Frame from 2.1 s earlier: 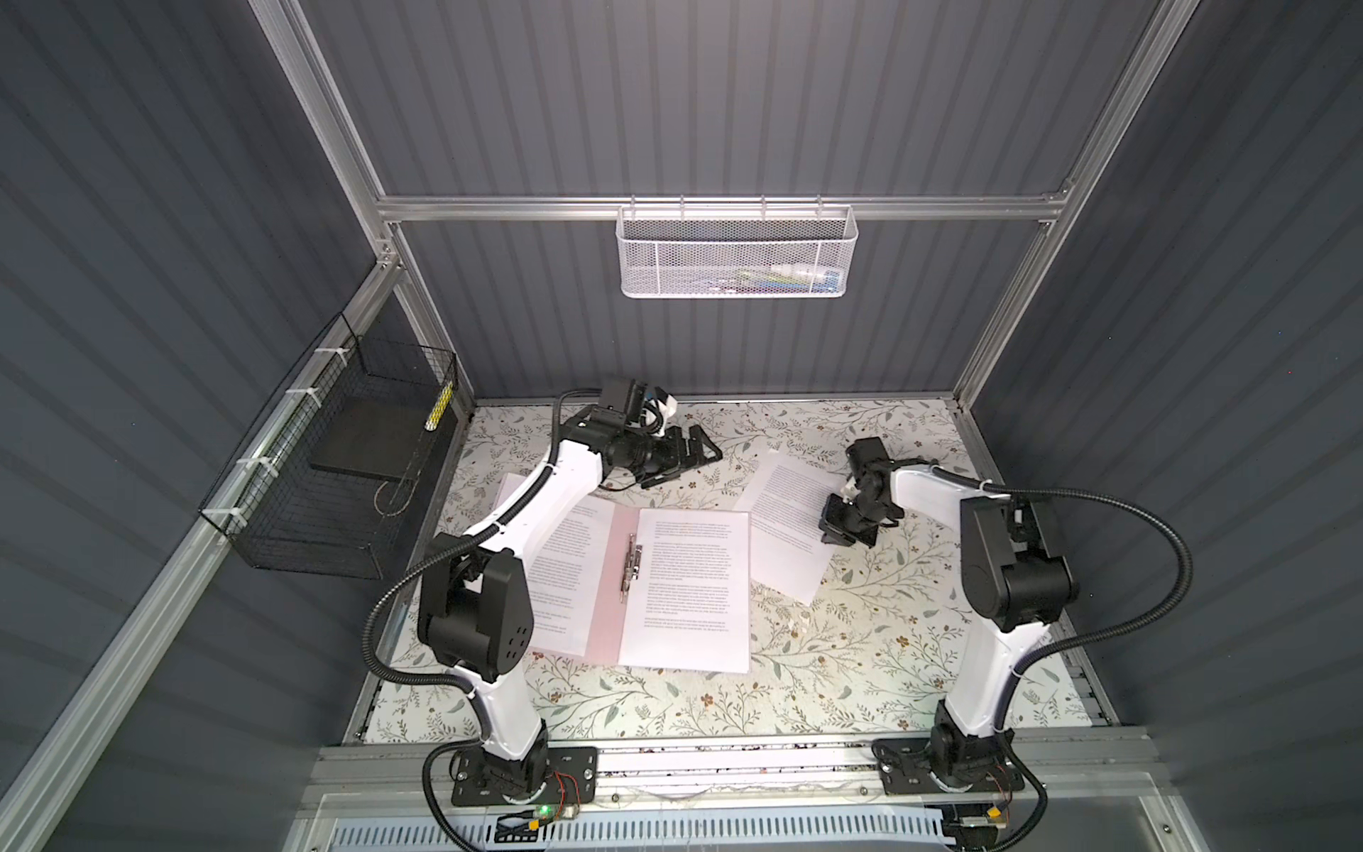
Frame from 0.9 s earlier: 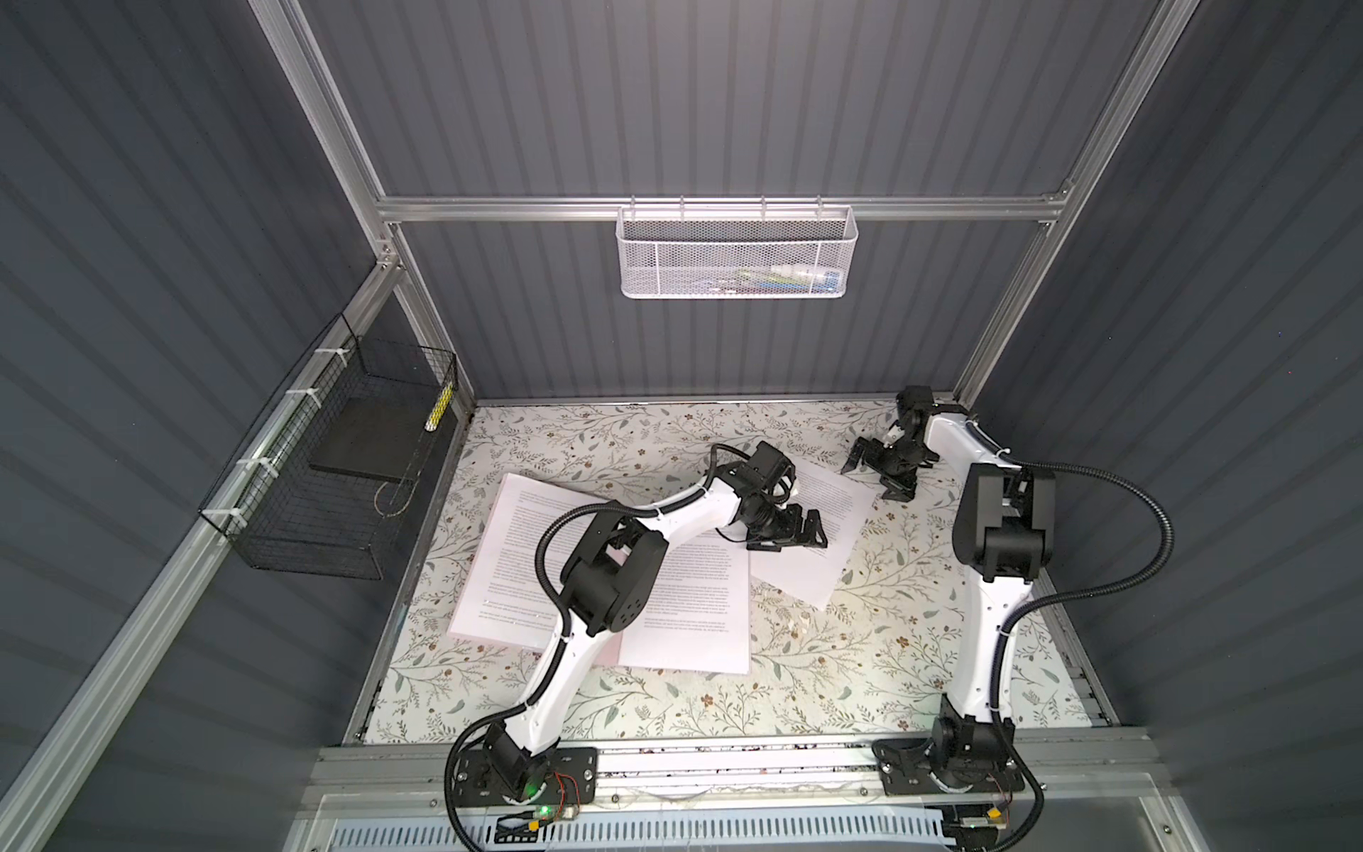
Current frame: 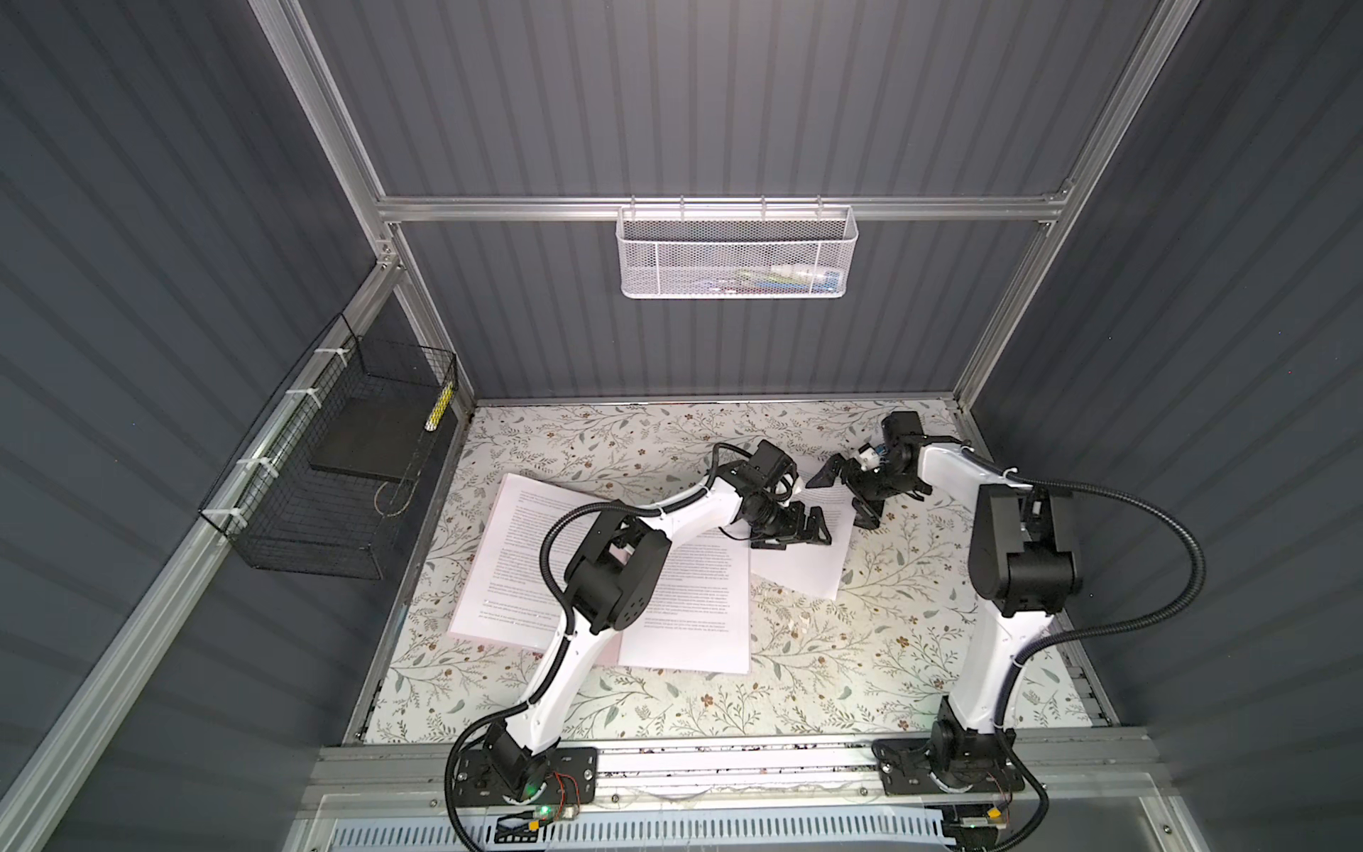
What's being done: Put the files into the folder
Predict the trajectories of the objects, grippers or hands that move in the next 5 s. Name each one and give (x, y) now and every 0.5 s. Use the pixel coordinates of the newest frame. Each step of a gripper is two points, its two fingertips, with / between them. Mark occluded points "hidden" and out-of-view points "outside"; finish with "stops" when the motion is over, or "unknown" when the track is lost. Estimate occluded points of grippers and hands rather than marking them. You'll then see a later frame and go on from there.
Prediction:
white printed sheet: (803, 526) (803, 520) (822, 525) (782, 545) (733, 566) (701, 577) (688, 579) stops
robot's left gripper: (788, 547)/(831, 543) (788, 547)/(831, 543) (794, 497)/(835, 490) (611, 514)/(663, 501) (587, 517)/(643, 507) (583, 533)/(639, 524) (586, 539)/(642, 530) (585, 554)/(641, 546) (589, 556)/(644, 547) (589, 556)/(645, 548) (557, 549)/(616, 539)
robot's right gripper: (809, 485)/(838, 515) (822, 504)/(827, 510) (850, 482)/(850, 482) (753, 467)/(753, 467) (760, 536)/(760, 536) (731, 562)/(732, 562) (716, 564)/(716, 564) (713, 566)/(713, 566) (711, 568)/(711, 568) (706, 570)/(706, 570) (702, 567)/(732, 571)

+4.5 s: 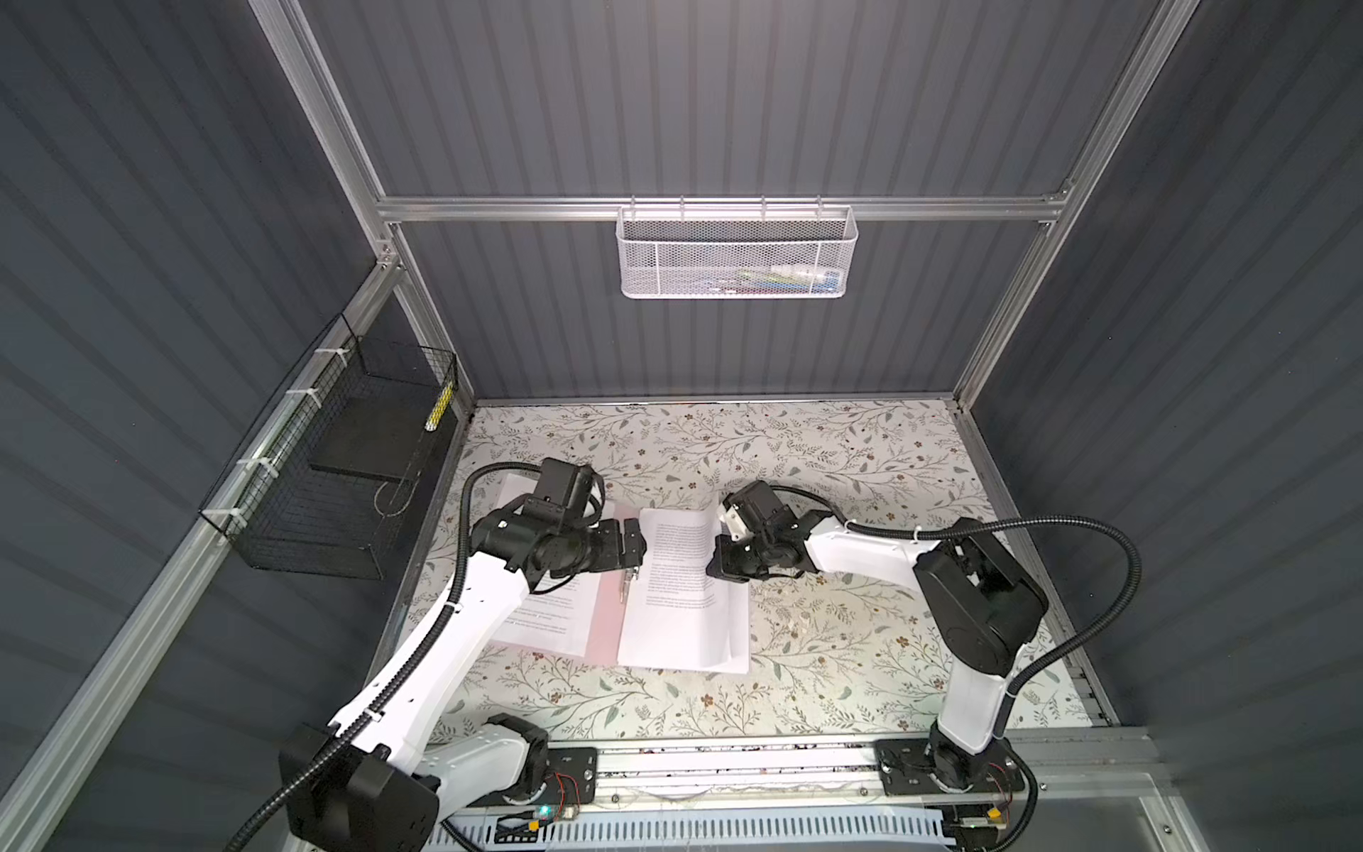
white printed sheet: (675, 584) (679, 585) (683, 587) (686, 588) (686, 588) (709, 588) (745, 584) (769, 589) stops
pink folder: (607, 579) (607, 579) (607, 579) (607, 579) (607, 579) (630, 581) (666, 583) (693, 584) stops
robot's left gripper: (589, 556)/(645, 548) (557, 549)/(616, 539) (498, 545)/(553, 523) (470, 531)/(523, 508) (472, 540)/(522, 514) (496, 558)/(542, 528) (532, 569)/(572, 535) (568, 570)/(605, 536) stops
robot's right gripper: (706, 570)/(706, 570) (702, 567)/(732, 571) (724, 562)/(768, 567) (733, 564)/(772, 572) (738, 559)/(773, 570) (747, 550)/(781, 565) (778, 521)/(810, 542) (712, 501)/(743, 506) (685, 528)/(714, 533) (675, 529)/(701, 537) (680, 548)/(703, 555)

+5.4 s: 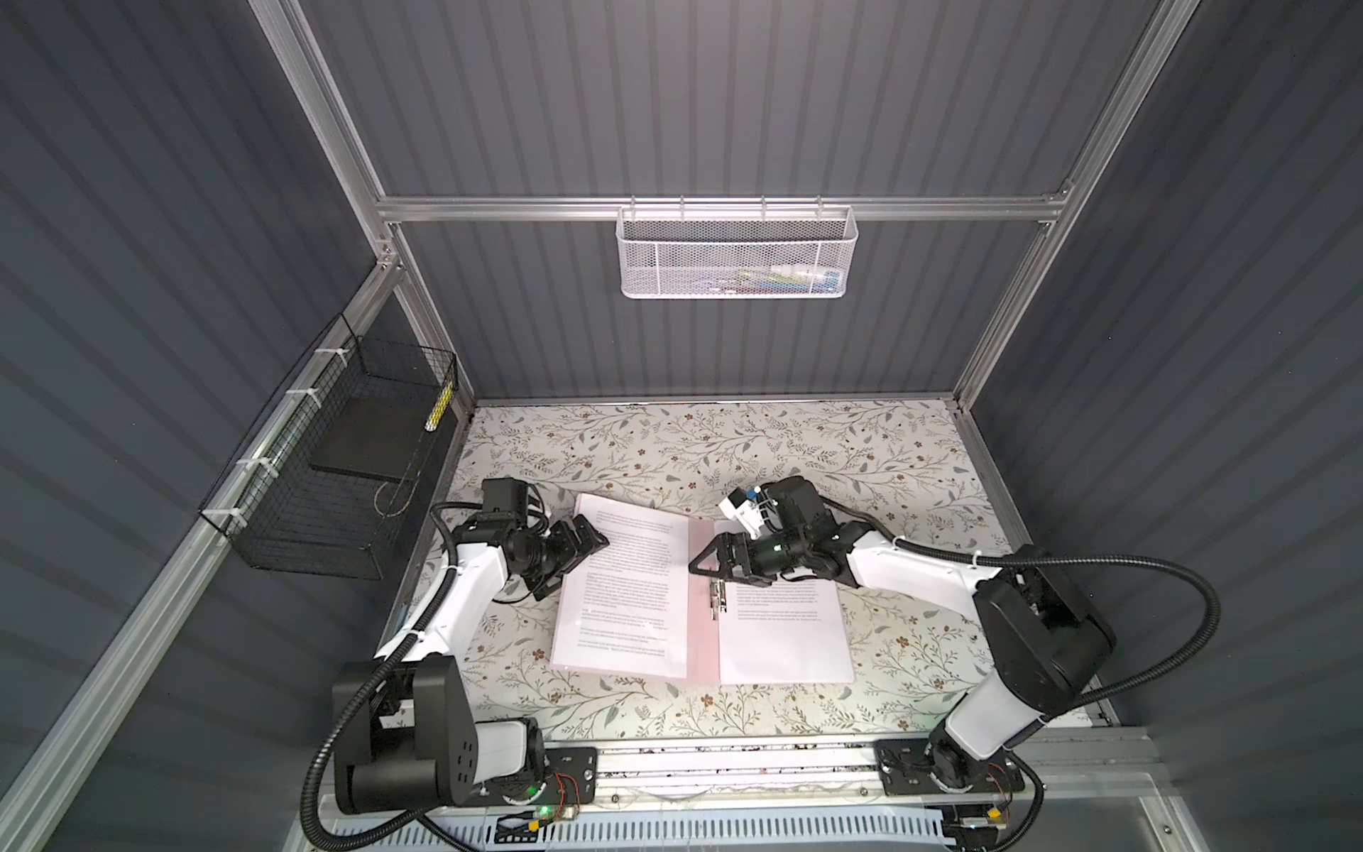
white printed sheet: (779, 601) (781, 599) (784, 598) (791, 587) (784, 557) (787, 553) (790, 548) (790, 547) (788, 544) (783, 541) (775, 539)
pink folder: (701, 594) (704, 593) (710, 593) (719, 588) (718, 562) (720, 559) (722, 556) (722, 556) (720, 553) stops
robot's left gripper: (570, 577)/(607, 542) (576, 589)/(609, 560) (586, 587)/(603, 571) (602, 588)/(603, 587) (605, 567)/(605, 566) stops
robot's right gripper: (691, 569)/(717, 574) (711, 566)/(742, 575) (716, 568)/(737, 576) (719, 561)/(742, 568) (744, 547)/(762, 556) (729, 545)/(737, 550) (727, 547)/(732, 551) (726, 547)/(730, 550) (728, 554)/(729, 554) (729, 556)/(729, 556) (730, 565)/(730, 565)

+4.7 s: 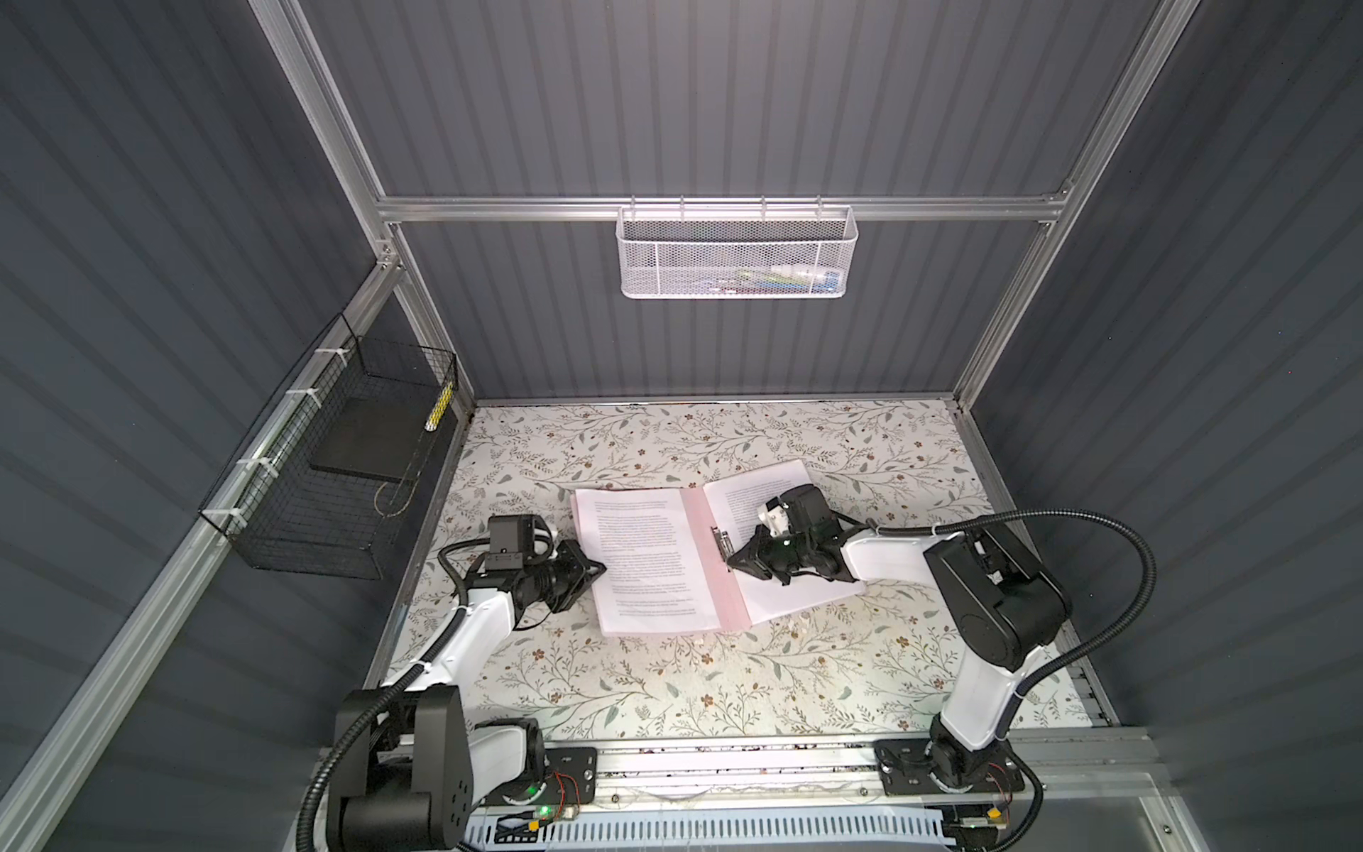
pink folder: (713, 554) (706, 550) (701, 547) (705, 552) (705, 554) (708, 549) (745, 537) (771, 541) stops
robot's left gripper: (602, 568)/(602, 567) (597, 567)/(597, 566) (594, 566)/(595, 566) (595, 570)/(595, 569) (594, 560)/(594, 560) (592, 545)/(622, 519) (674, 499)/(705, 481) (787, 548)/(828, 542) (779, 522)/(821, 518) (550, 523)/(607, 513) (504, 549)/(555, 535)
robot's right gripper: (731, 561)/(731, 561) (728, 565)/(728, 565) (724, 564)/(724, 564) (724, 569)/(724, 569) (734, 564)/(756, 573) (798, 550)/(835, 560) (808, 526)/(840, 546) (877, 510)/(902, 544) (891, 497)/(924, 525) (903, 503)/(949, 520) (903, 515)/(952, 525)

